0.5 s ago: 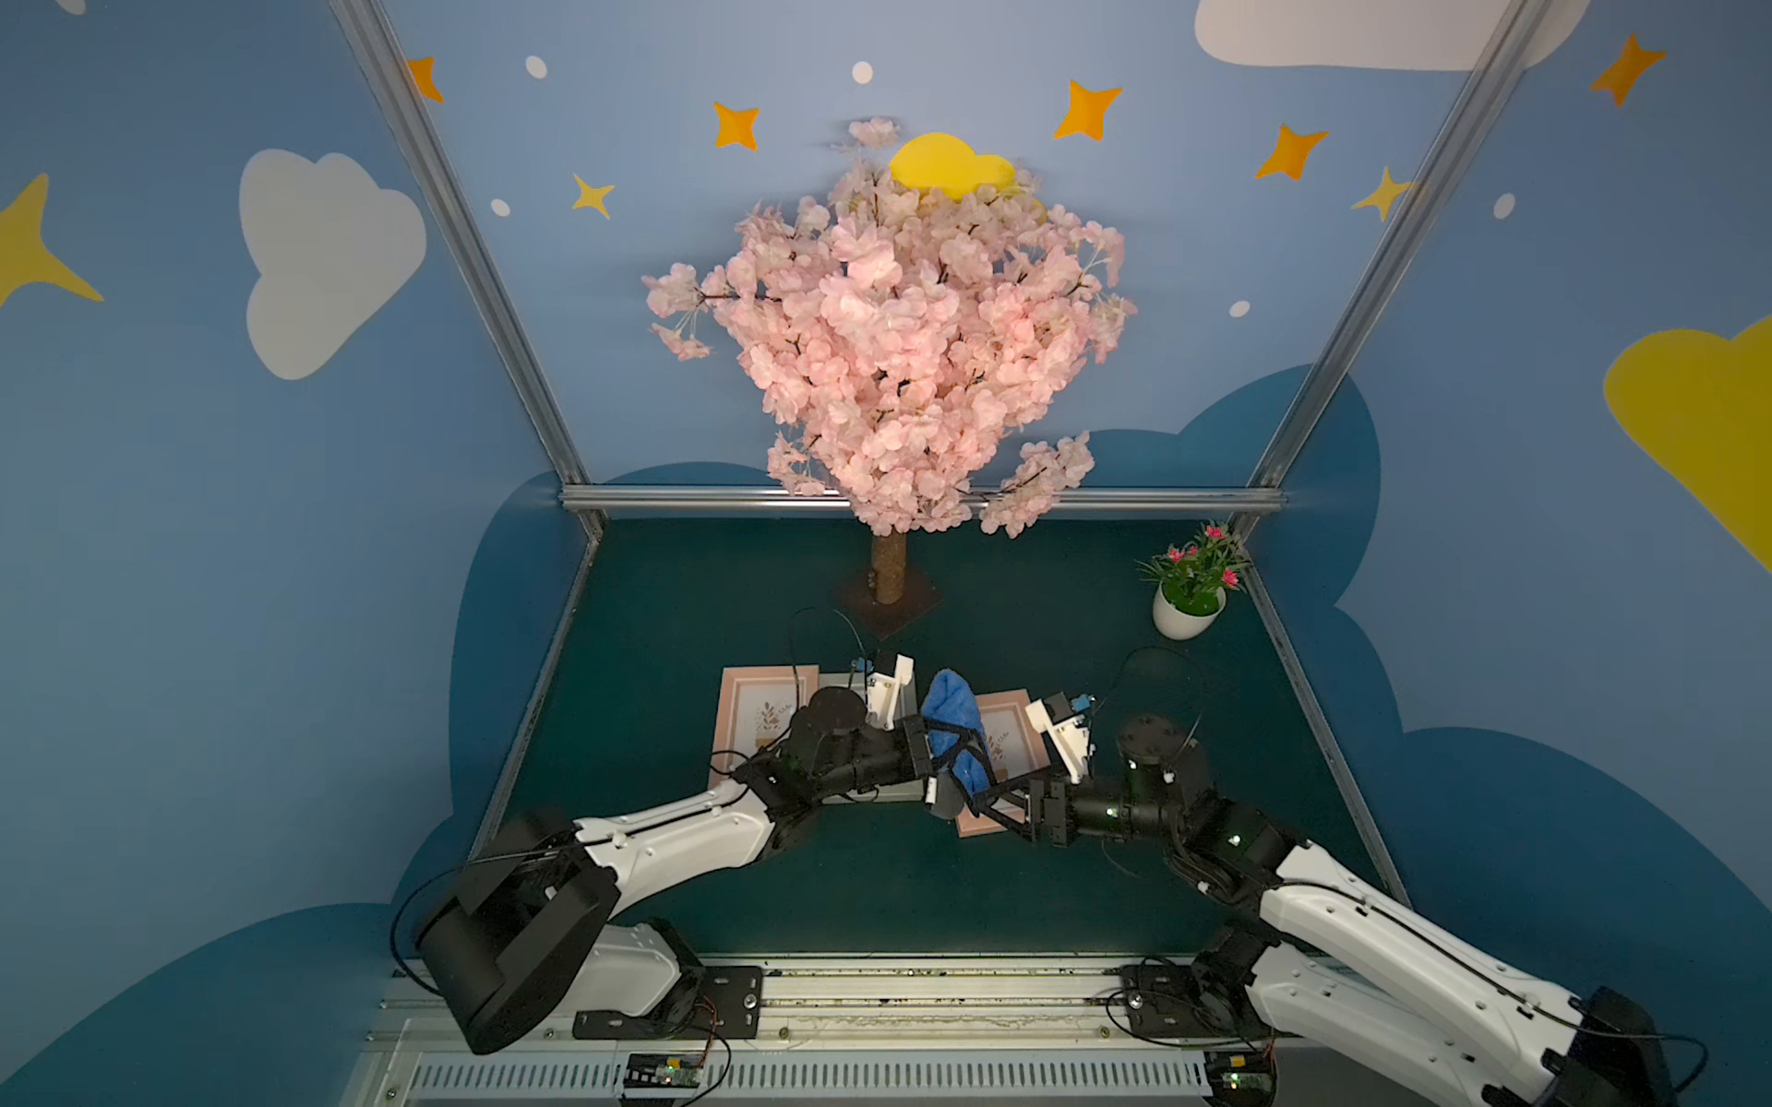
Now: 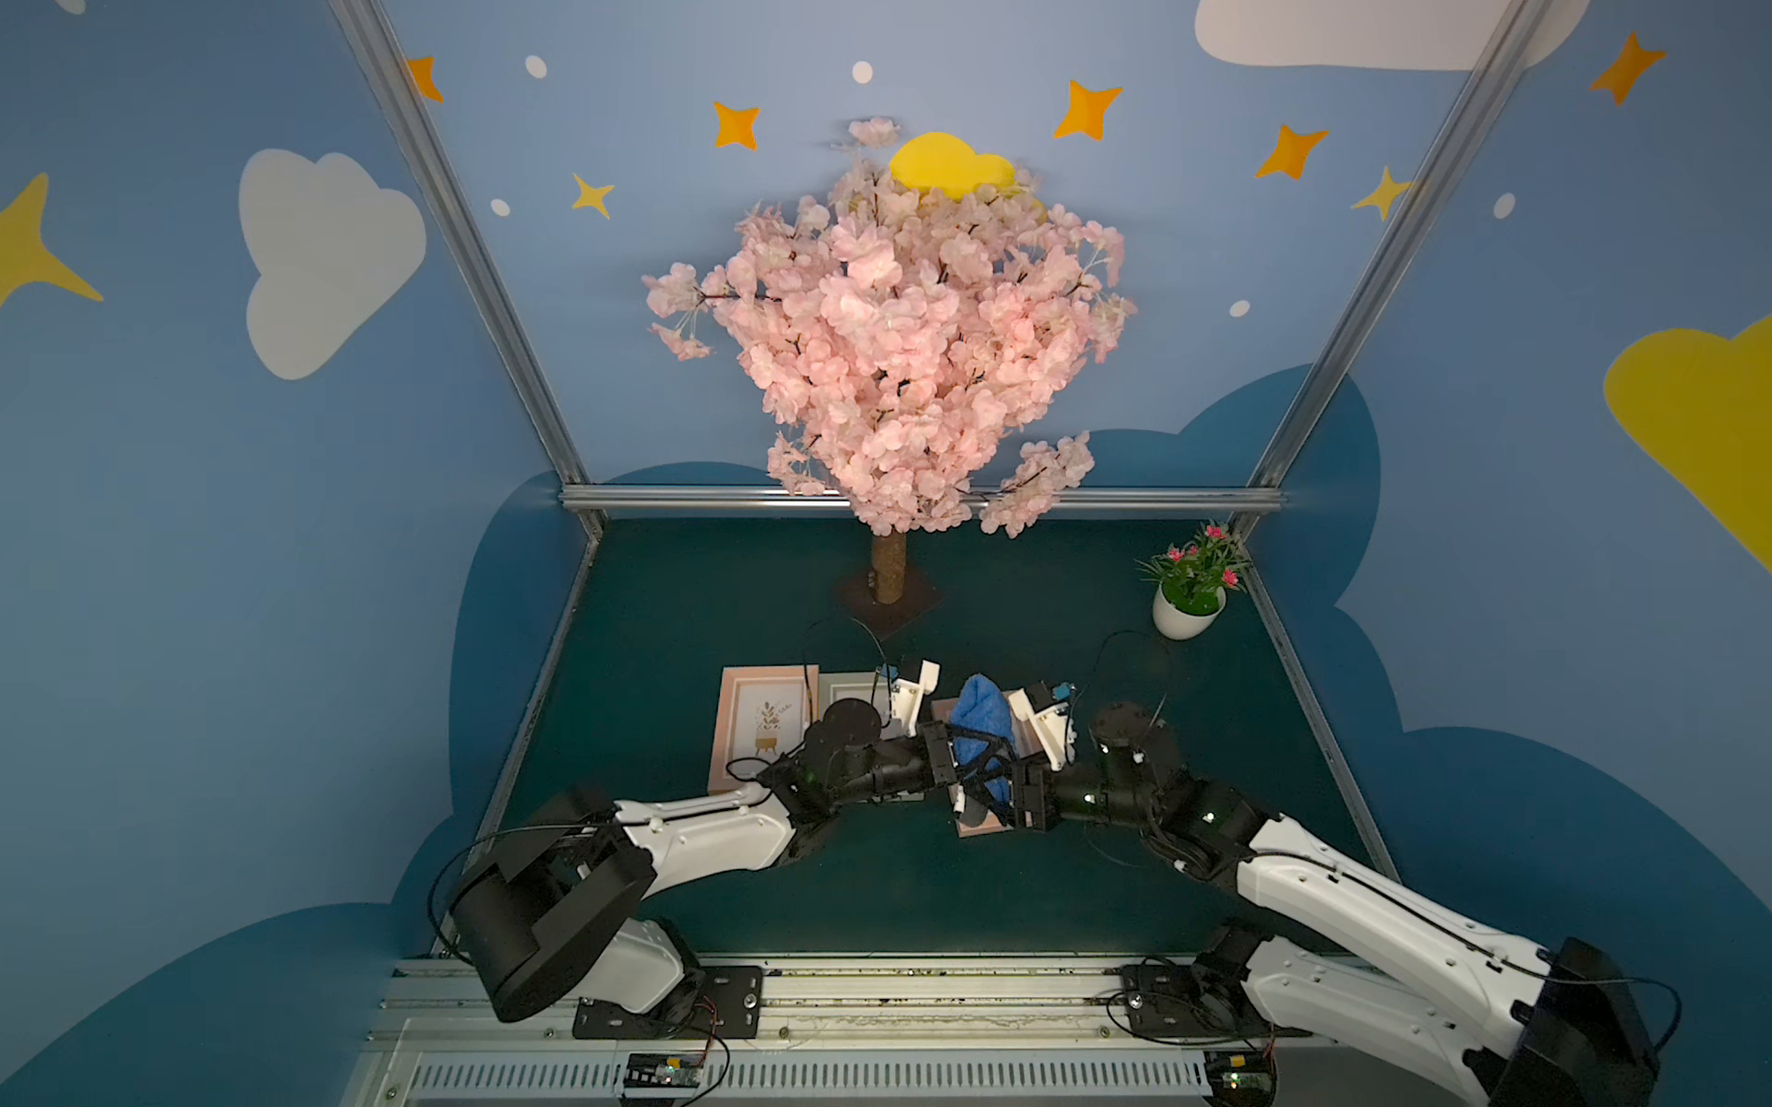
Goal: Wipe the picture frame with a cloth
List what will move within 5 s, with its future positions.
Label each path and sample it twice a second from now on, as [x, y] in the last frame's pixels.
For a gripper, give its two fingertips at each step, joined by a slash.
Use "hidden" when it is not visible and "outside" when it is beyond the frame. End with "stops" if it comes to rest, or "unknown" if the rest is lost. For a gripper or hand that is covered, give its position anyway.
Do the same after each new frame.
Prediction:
blue cloth: [983, 744] [973, 754] [962, 763] [918, 810] [900, 875] stops
left gripper: [1005, 736]/[997, 769] [931, 717]/[923, 758] [857, 697]/[849, 746] [794, 701]/[797, 751] [766, 703]/[771, 753] [763, 706]/[769, 753] [764, 705]/[769, 751] [736, 689]/[739, 730] [727, 678]/[732, 719] [732, 670]/[741, 712] [734, 670]/[745, 711]
right gripper: [969, 775]/[972, 789] [966, 781]/[968, 796] [962, 786]/[965, 803] [910, 816]/[913, 834] [841, 839]/[847, 863] [856, 837]/[864, 872] [910, 814]/[914, 855] [1056, 717]/[1053, 755] [1135, 670]/[1132, 707] [1141, 677]/[1146, 717] [1135, 695]/[1141, 733]

